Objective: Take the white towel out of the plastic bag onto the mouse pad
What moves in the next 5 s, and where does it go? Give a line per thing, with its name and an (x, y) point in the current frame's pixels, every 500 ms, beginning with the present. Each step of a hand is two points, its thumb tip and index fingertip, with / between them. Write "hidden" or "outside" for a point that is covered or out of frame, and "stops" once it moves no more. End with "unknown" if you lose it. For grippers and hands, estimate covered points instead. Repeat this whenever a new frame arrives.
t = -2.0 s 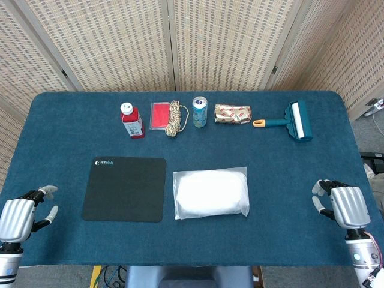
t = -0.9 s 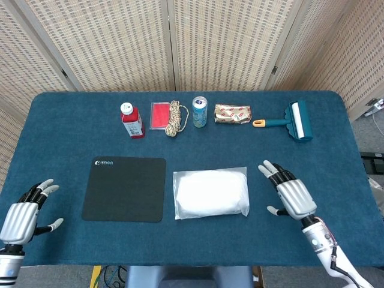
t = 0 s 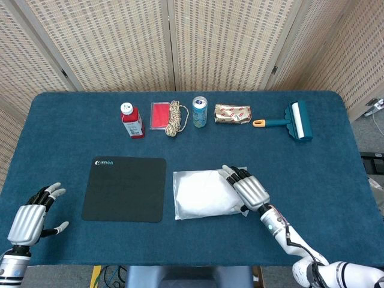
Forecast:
white towel: (210, 193) (208, 193) (208, 192) (207, 186) (207, 178) (203, 178) (196, 182) (188, 181) (184, 182) (182, 183) (182, 185)
translucent plastic bag: (211, 193) (209, 193) (209, 191) (208, 185) (208, 177) (204, 178) (196, 181) (188, 181) (185, 182) (183, 183) (182, 185)
left robot hand: (68, 223)/(65, 190) (70, 224)/(68, 192) (69, 222)/(67, 190) (73, 220)/(71, 188) (89, 211)/(88, 183) (117, 197)/(118, 174) (138, 196)/(141, 174) (148, 198)/(153, 173) (153, 200)/(156, 171) (155, 203)/(159, 173) (157, 205)/(161, 177)
right robot hand: (235, 208)/(219, 172) (232, 201)/(215, 165) (229, 202)/(211, 167) (228, 196)/(215, 169) (232, 189)/(221, 165) (231, 189)/(221, 165) (225, 189)/(213, 167) (219, 187)/(206, 166) (216, 187)/(202, 165) (214, 187)/(198, 166) (213, 188)/(196, 167)

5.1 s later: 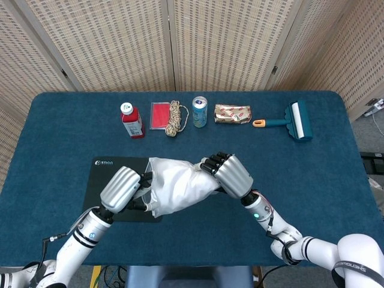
white towel: (182, 185) (181, 184) (181, 184) (181, 183) (181, 181) (178, 180) (175, 180) (172, 182) (165, 196) stops
translucent plastic bag: (182, 185) (182, 184) (182, 184) (182, 183) (183, 181) (186, 179) (192, 179) (198, 181) (193, 192) stops
left robot hand: (158, 205)/(161, 178) (157, 203)/(160, 181) (155, 200)/(157, 181) (153, 197)/(155, 181) (152, 194)/(152, 181) (146, 189)/(146, 180) (139, 187)/(138, 179) (133, 188)/(131, 179) (136, 194)/(135, 185) (139, 197)/(137, 188) (138, 197)/(137, 188)
right robot hand: (212, 188)/(196, 167) (212, 188)/(196, 167) (212, 188)/(196, 167) (213, 188)/(197, 167) (214, 188)/(199, 167) (218, 188)/(203, 167) (222, 188)/(208, 166) (226, 189)/(211, 165) (227, 187)/(212, 153) (230, 183)/(216, 154) (227, 182)/(211, 158)

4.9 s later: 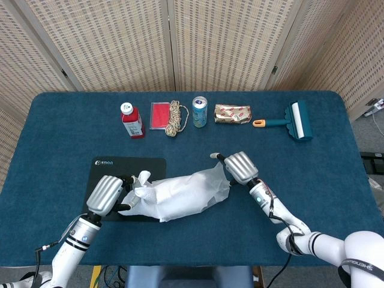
white towel: (166, 197) (165, 195) (160, 190) (154, 189) stops
translucent plastic bag: (193, 194) (190, 192) (217, 182) (239, 174) (241, 177) (252, 180) (261, 183) (251, 186) stops
left robot hand: (139, 197)/(137, 188) (137, 197)/(136, 188) (119, 196)/(118, 187) (110, 190)/(109, 181) (108, 195)/(104, 181) (93, 198)/(90, 168) (81, 199)/(76, 165) (86, 201)/(83, 167) (88, 202)/(84, 168) (88, 200)/(85, 166) (73, 200)/(67, 166)
right robot hand: (228, 183)/(211, 156) (223, 176)/(215, 167) (250, 169)/(244, 160) (274, 167)/(268, 157) (277, 172)/(272, 140) (291, 175)/(286, 134) (301, 183)/(296, 140) (291, 194)/(283, 153) (294, 196)/(284, 157) (308, 185)/(302, 145) (301, 178)/(300, 139)

